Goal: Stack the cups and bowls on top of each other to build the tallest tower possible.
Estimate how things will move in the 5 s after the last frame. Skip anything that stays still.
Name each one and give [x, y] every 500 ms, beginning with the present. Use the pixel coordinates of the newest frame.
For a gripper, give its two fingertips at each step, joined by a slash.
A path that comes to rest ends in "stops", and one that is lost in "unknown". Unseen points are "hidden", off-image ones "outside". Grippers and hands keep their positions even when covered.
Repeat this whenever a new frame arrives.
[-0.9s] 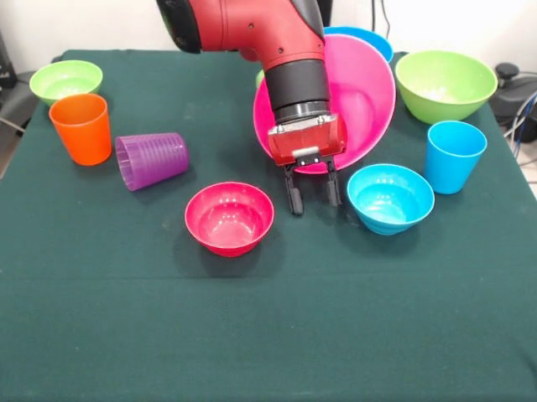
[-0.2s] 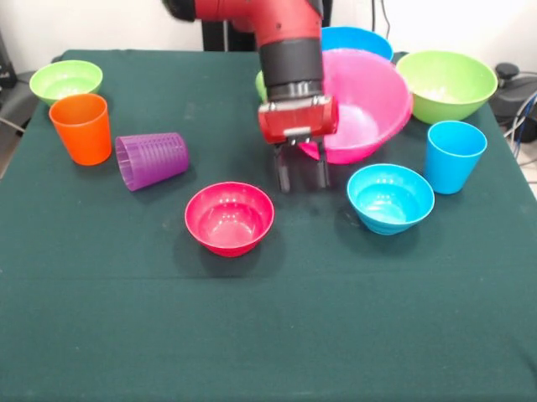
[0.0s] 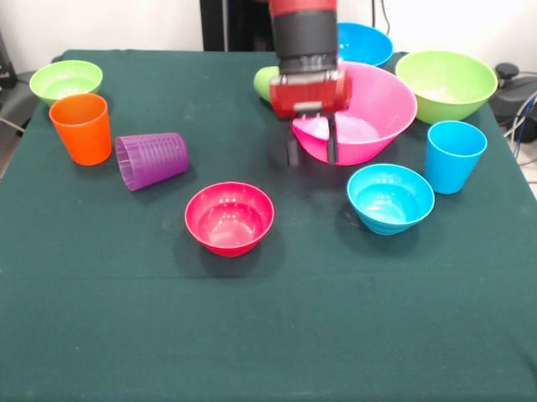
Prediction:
large pink bowl: [347, 113] [347, 113] [347, 113] [347, 113] [346, 115] [342, 117] [335, 121] [325, 137] [317, 144] [318, 145] [316, 152]
small light blue bowl: [390, 199] [390, 199] [390, 199] [390, 199] [390, 199] [390, 199] [390, 199] [392, 204] [394, 209] [395, 209] [398, 213]
gripper: [328, 165]/[299, 166] [338, 123]/[309, 122] [343, 126]/[314, 126] [346, 130]/[318, 131] [352, 143]/[324, 146] [357, 157]/[330, 161] [355, 165]/[327, 169] [330, 180]/[304, 188] [328, 178]/[302, 189] [338, 183]/[310, 193] [335, 188]/[310, 196]

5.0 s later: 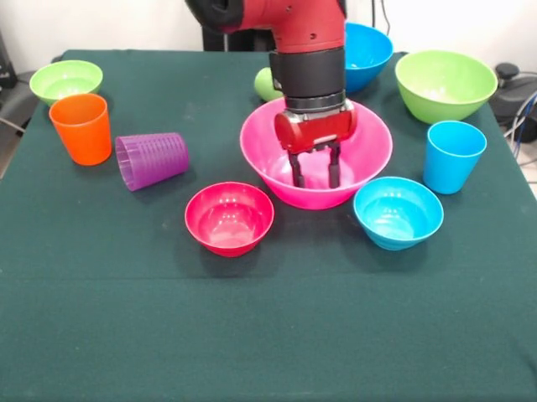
large pink bowl: [316, 152] [296, 168] [253, 193] [230, 205] [199, 200] [199, 194] [218, 188] stops
small red bowl: [229, 219] [210, 230] [155, 261] [129, 277] [115, 283] stops
gripper: [337, 188]/[312, 196] [287, 196]/[260, 201] [237, 221]/[207, 224] [228, 241]/[196, 244] [207, 216]/[178, 214] [241, 187]/[212, 186] [294, 161]/[262, 160] [340, 128]/[308, 125] [346, 108]/[316, 100] [362, 103]/[333, 92] [357, 75]/[328, 61]

